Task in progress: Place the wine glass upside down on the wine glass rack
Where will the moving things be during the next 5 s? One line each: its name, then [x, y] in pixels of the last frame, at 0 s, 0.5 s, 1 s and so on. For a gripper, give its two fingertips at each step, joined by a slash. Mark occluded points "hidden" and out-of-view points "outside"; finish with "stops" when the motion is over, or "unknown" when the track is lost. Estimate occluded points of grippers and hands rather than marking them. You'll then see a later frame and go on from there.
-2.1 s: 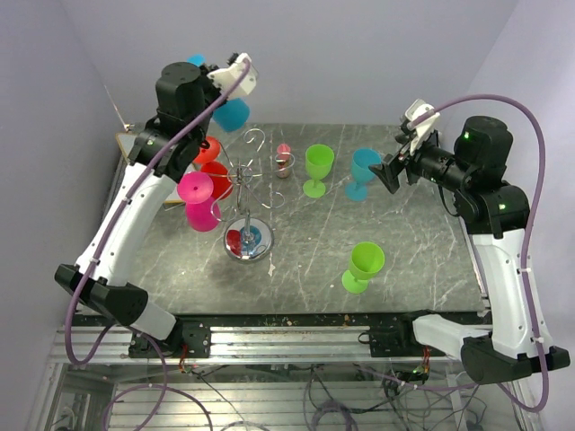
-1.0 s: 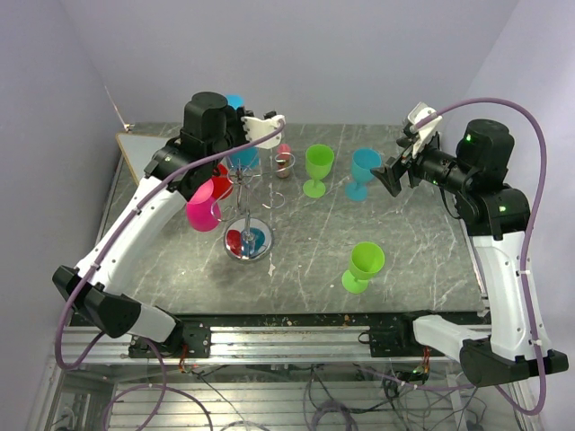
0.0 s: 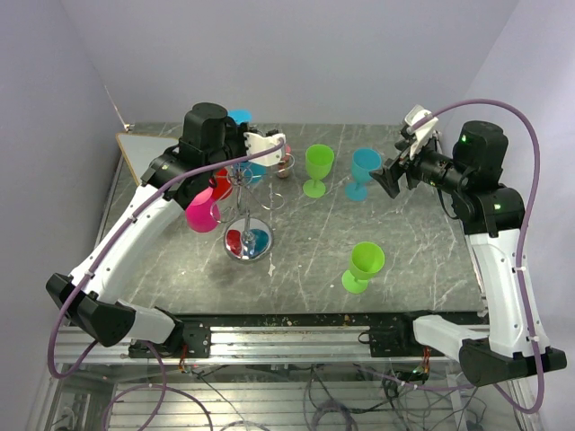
blue wine glass: [249, 154] [249, 158] [239, 162] [238, 164] [238, 168] [240, 169] [250, 161] [267, 149] [272, 155] [278, 162] [277, 163]
chrome wine glass rack: [247, 200] [247, 201] [248, 199] [250, 199] [252, 198] [255, 197] [258, 195] stops
robot's left gripper: [238, 128]/[238, 128] [239, 132]/[239, 132] [237, 135]/[237, 135] [237, 137]/[237, 137] [242, 141]/[242, 141] [247, 140]/[247, 140] [248, 132]/[248, 132] [251, 121]/[251, 121] [257, 126]/[257, 126] [264, 134]/[264, 134] [265, 138]/[265, 138]
robot's right gripper: [371, 171]/[394, 145] [370, 171]/[393, 145] [362, 173]/[382, 147] [329, 177]/[342, 149] [305, 170]/[316, 145] [297, 170]/[305, 148] [294, 170]/[301, 151] [295, 170]/[301, 152] [295, 172]/[303, 150] [296, 177]/[304, 151] [298, 177]/[306, 153]

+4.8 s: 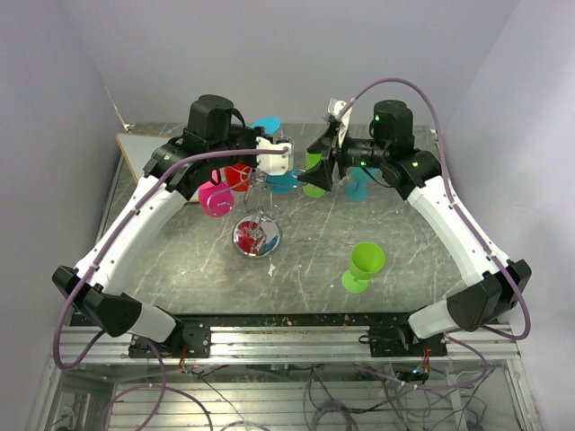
blue wine glass: [278, 163] [276, 163] [245, 176] [244, 177] [244, 171] [246, 162] [252, 156] [261, 154] [272, 160] [276, 166] [275, 170]
robot's left gripper: [265, 137]/[265, 137] [264, 140]/[264, 140] [258, 150]/[258, 150] [256, 149]/[256, 149] [252, 140]/[252, 140] [249, 132]/[249, 132] [248, 128]/[248, 128] [251, 125]/[251, 125] [259, 132]/[259, 132] [262, 138]/[262, 138] [265, 139]/[265, 139]

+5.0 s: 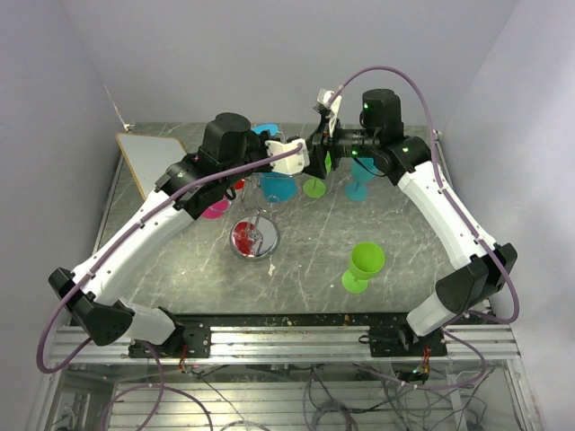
robot's left gripper: [265, 139]/[265, 139] [271, 136]/[271, 136] [275, 134]/[275, 134] [278, 129]/[278, 129] [271, 132]/[271, 134] [269, 135]/[270, 145] [265, 131]/[269, 152] [264, 112]/[276, 148] [224, 98]/[248, 139] [218, 104]/[241, 144] [212, 105]/[237, 144]
robot's right gripper: [293, 167]/[300, 149] [293, 168]/[302, 146] [298, 168]/[310, 143] [306, 168]/[318, 143] [310, 172]/[322, 147] [315, 170]/[329, 144] [328, 165]/[346, 141] [361, 150]/[390, 137] [368, 153]/[387, 148] [372, 163]/[380, 161] [386, 151]/[387, 151]

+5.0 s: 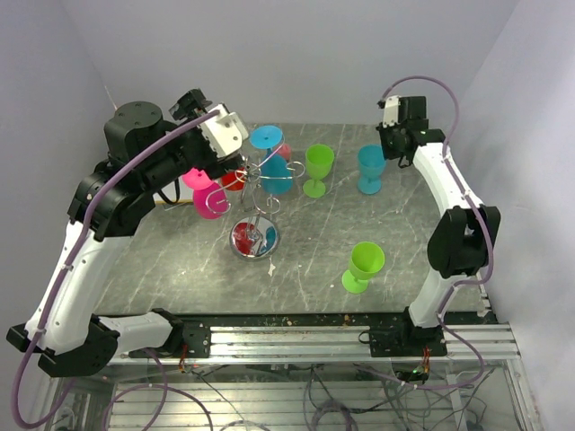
blue wine glass: [371, 167] [396, 127] [364, 109] [343, 104] [338, 106] [337, 108] [325, 113] [293, 143] [257, 195] [235, 232] [238, 230]
robot's left gripper: [213, 105]/[238, 145] [194, 91]/[229, 124] [222, 96]/[249, 116] [259, 102]/[281, 112] [283, 108]/[295, 111] [295, 115]/[296, 115] [286, 108]/[286, 108] [254, 108]/[254, 108] [224, 157]/[224, 157] [216, 188]/[216, 188] [226, 191]/[226, 191]
robot's right gripper: [385, 153]/[386, 152] [415, 118]/[416, 118] [401, 86]/[402, 86] [373, 87]/[373, 87] [371, 87]/[372, 87] [370, 88]/[371, 87] [364, 104]/[379, 83] [371, 118]/[396, 85] [377, 123]/[404, 94] [382, 127]/[409, 102] [382, 128]/[408, 103]

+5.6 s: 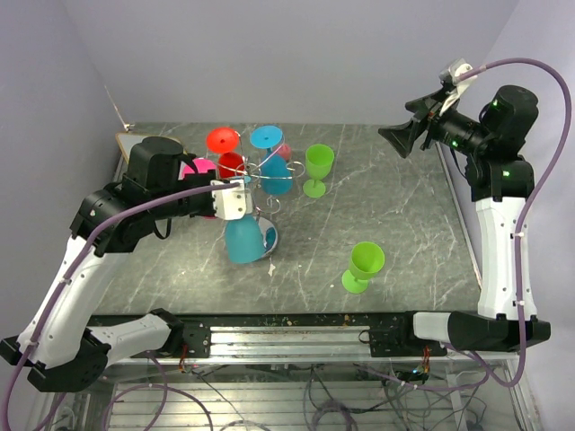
blue wine glass: [242, 227] [239, 218] [230, 214] [221, 214] [214, 218] [216, 225] [217, 233] [218, 233] [219, 232] [222, 227] [223, 222]
robot's left gripper: [230, 188]/[230, 188] [226, 182]/[226, 182] [219, 179]/[219, 179] [213, 179]/[213, 179] [208, 182]/[208, 182] [212, 191]/[212, 191] [219, 196]/[219, 196] [221, 195]/[220, 200] [219, 197]/[217, 208] [216, 195]/[212, 217] [211, 181]/[207, 222]
robot's right gripper: [380, 128]/[405, 105] [379, 130]/[403, 107] [379, 132]/[403, 108] [378, 133]/[402, 110] [378, 134]/[402, 111] [378, 134]/[402, 111] [378, 135]/[403, 112] [381, 136]/[407, 113] [381, 150]/[406, 126] [369, 205]/[384, 181] [369, 252]/[378, 232]

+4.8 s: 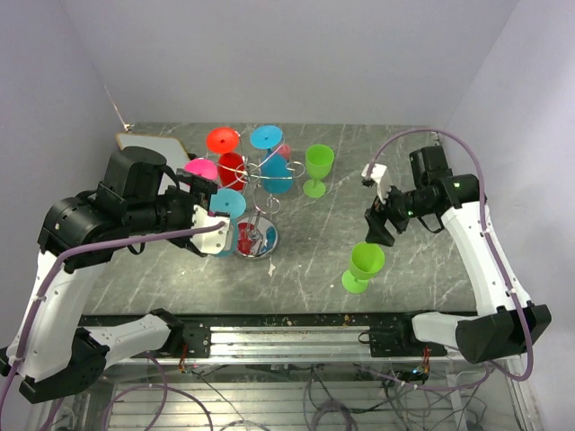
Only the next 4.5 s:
green wine glass: [363, 266] [363, 266] [364, 266] [367, 238] [378, 166] [359, 115] [336, 103] [330, 107] stops
robot's left gripper: [214, 185]/[209, 224] [208, 178]/[206, 220] [207, 174]/[204, 216] [203, 156]/[209, 200] [200, 114]/[226, 154] [227, 96]/[252, 119] [262, 97]/[280, 100] [274, 99]/[286, 100] [281, 103]/[289, 104] [288, 105]/[288, 105]
robot's right gripper: [366, 240]/[377, 217] [371, 255]/[377, 242] [370, 250]/[372, 248] [374, 222]/[374, 221] [399, 150]/[400, 149] [381, 101]/[383, 100] [363, 89]/[364, 88] [357, 93]/[358, 93] [357, 93]/[357, 92] [354, 98]/[358, 93]

